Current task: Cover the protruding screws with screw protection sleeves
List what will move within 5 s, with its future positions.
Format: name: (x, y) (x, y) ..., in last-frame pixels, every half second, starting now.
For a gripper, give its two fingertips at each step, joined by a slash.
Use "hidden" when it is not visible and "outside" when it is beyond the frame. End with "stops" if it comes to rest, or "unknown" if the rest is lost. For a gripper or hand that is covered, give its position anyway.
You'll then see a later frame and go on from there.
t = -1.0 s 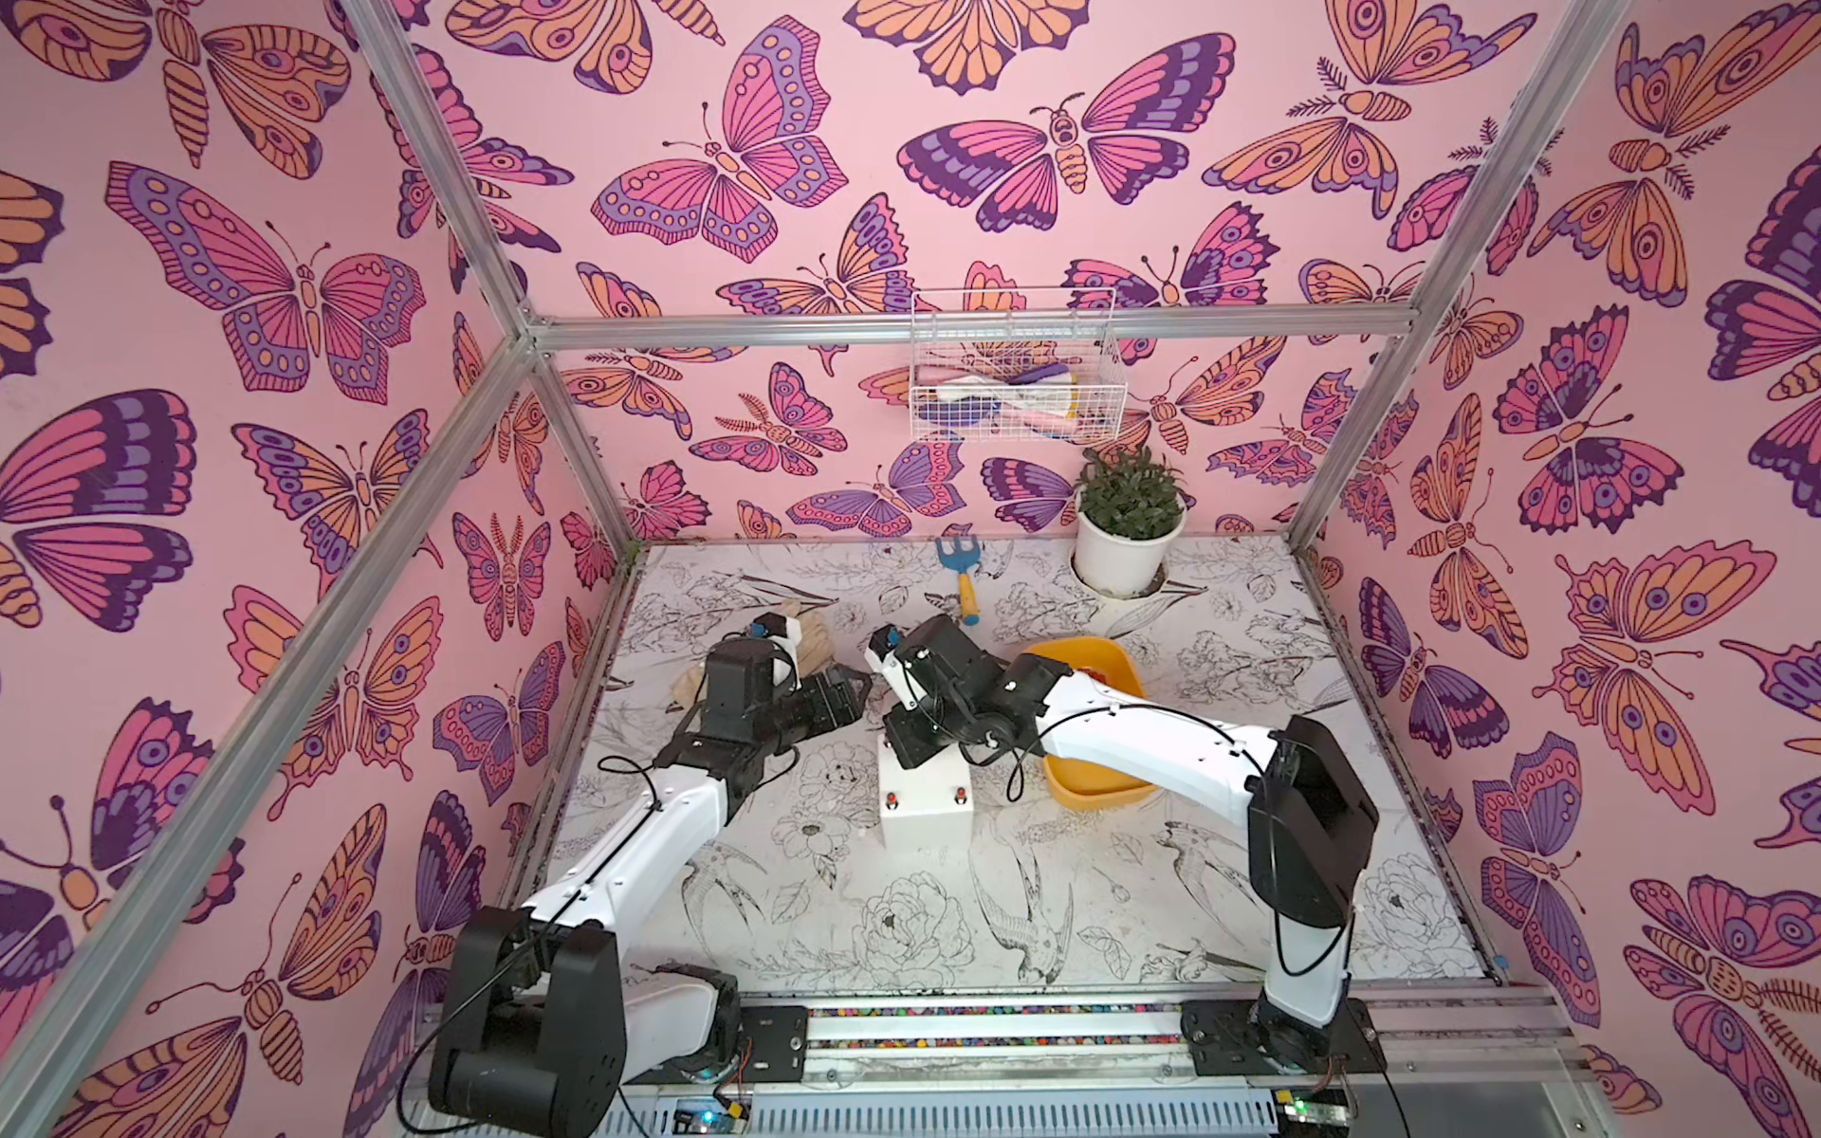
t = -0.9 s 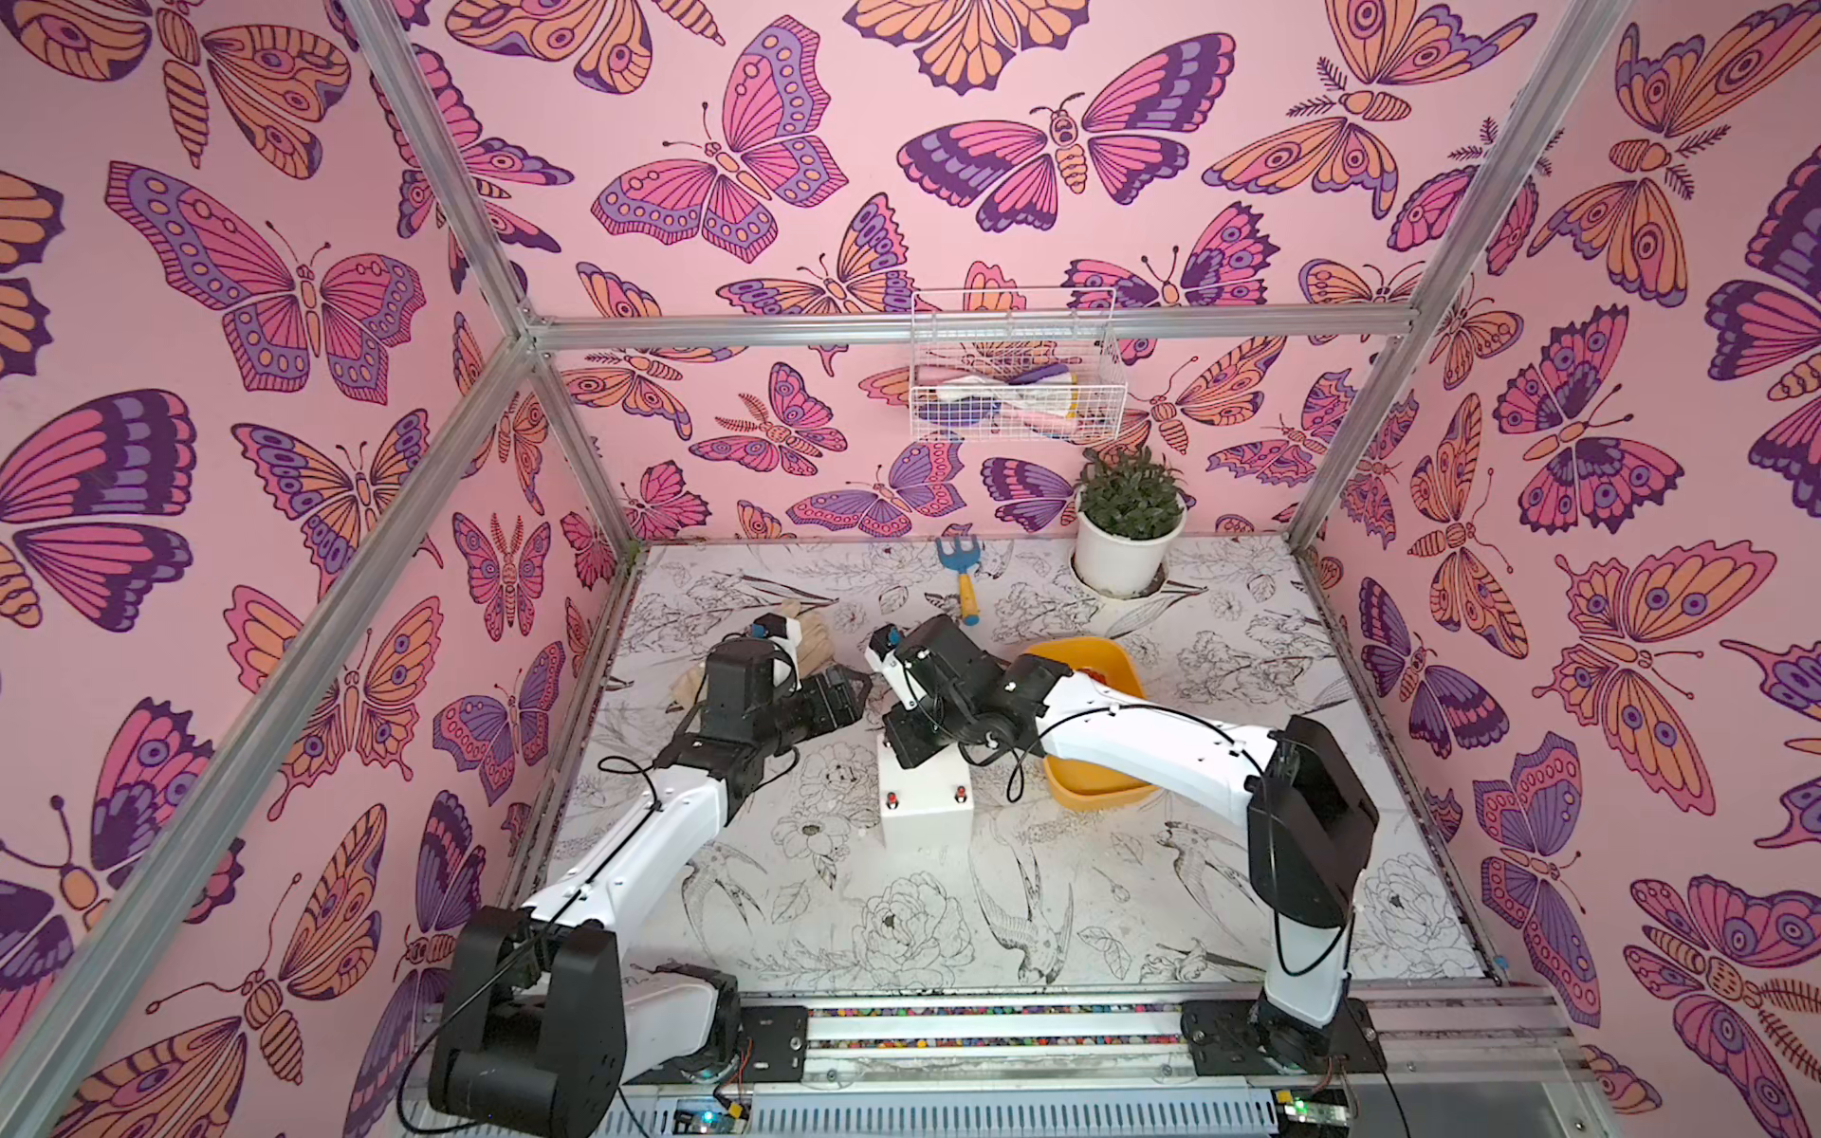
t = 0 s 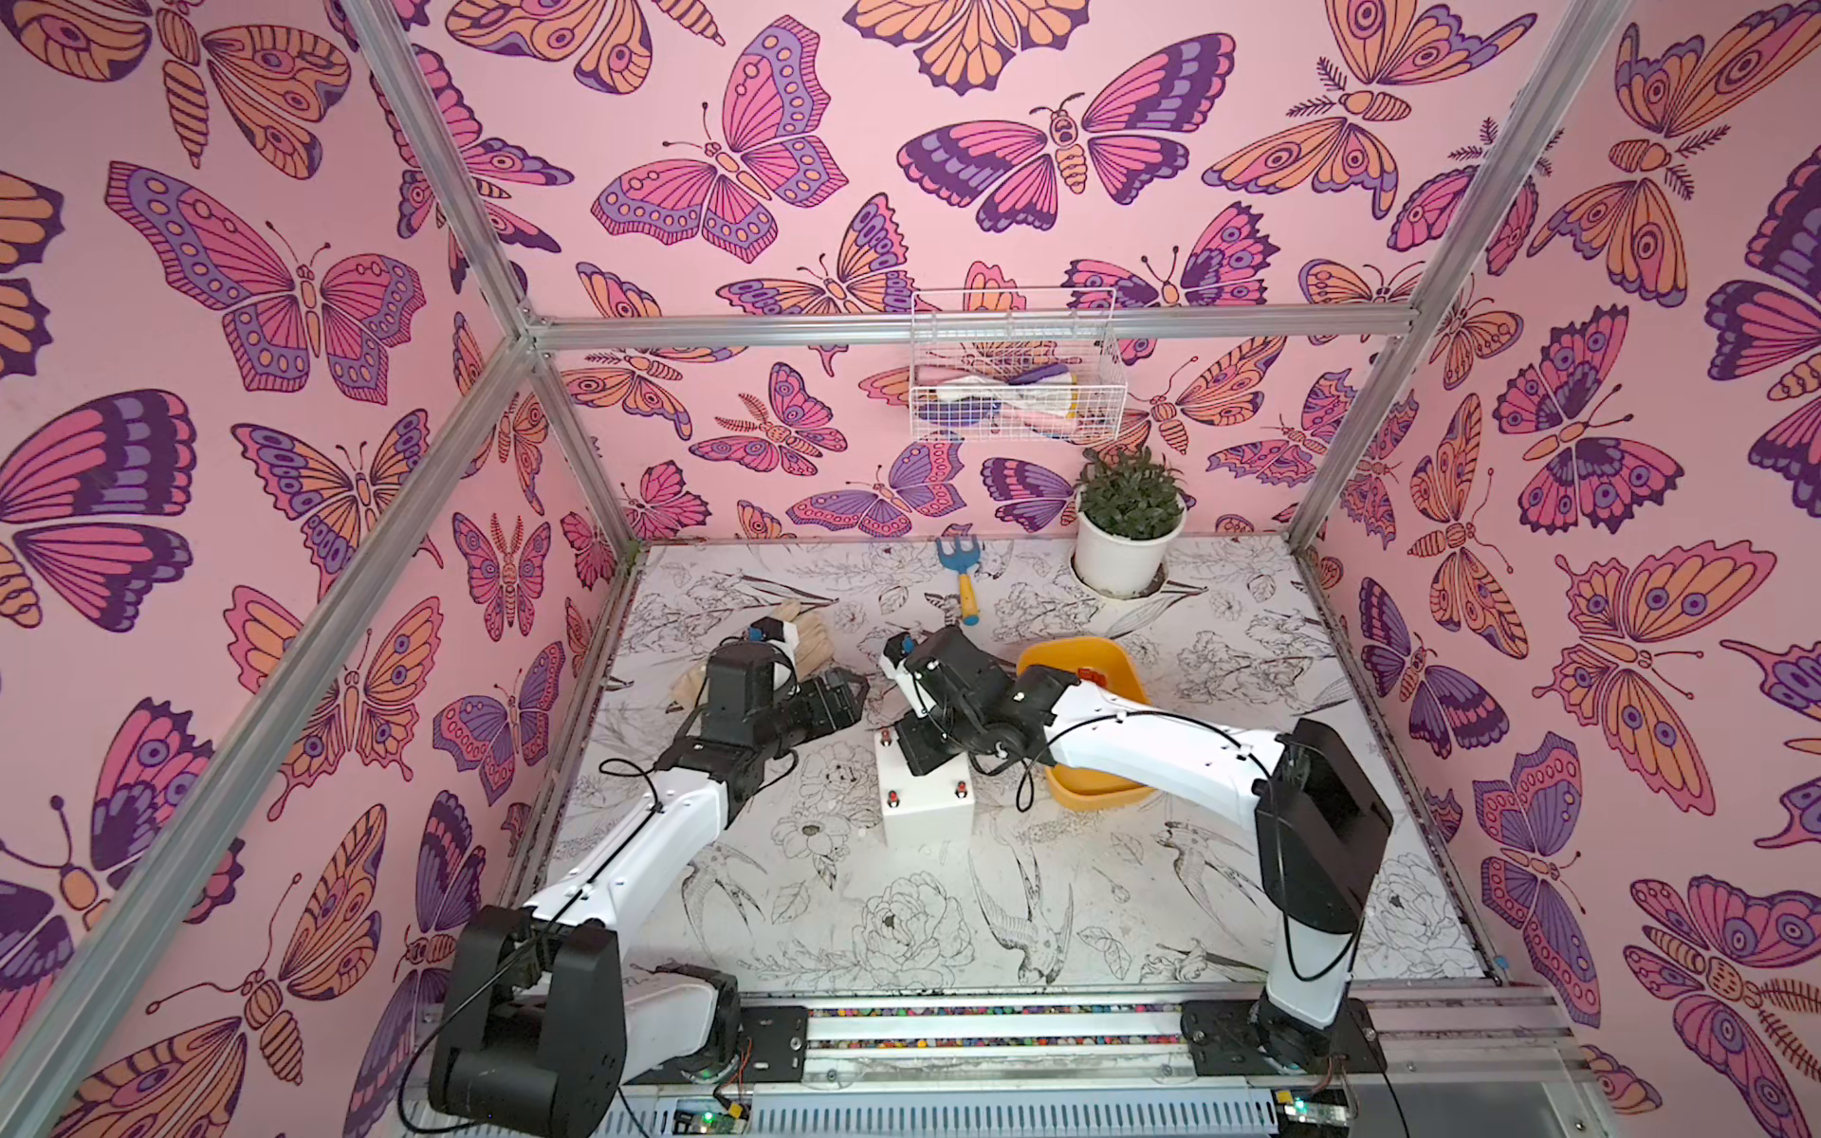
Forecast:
robot's left gripper: (819, 700)/(866, 683) (806, 695)/(858, 677) (766, 695)/(832, 677) (708, 715)/(782, 699) (681, 734)/(754, 721) (688, 719)/(758, 707) stops
robot's right gripper: (902, 738)/(902, 738) (948, 696)/(952, 695) (1041, 696)/(1074, 690) (1109, 687)/(1181, 690) (1151, 708)/(1226, 711) (1198, 699)/(1275, 711) (1211, 695)/(1288, 710) (1206, 701)/(1280, 715) (1208, 681)/(1280, 695) stops

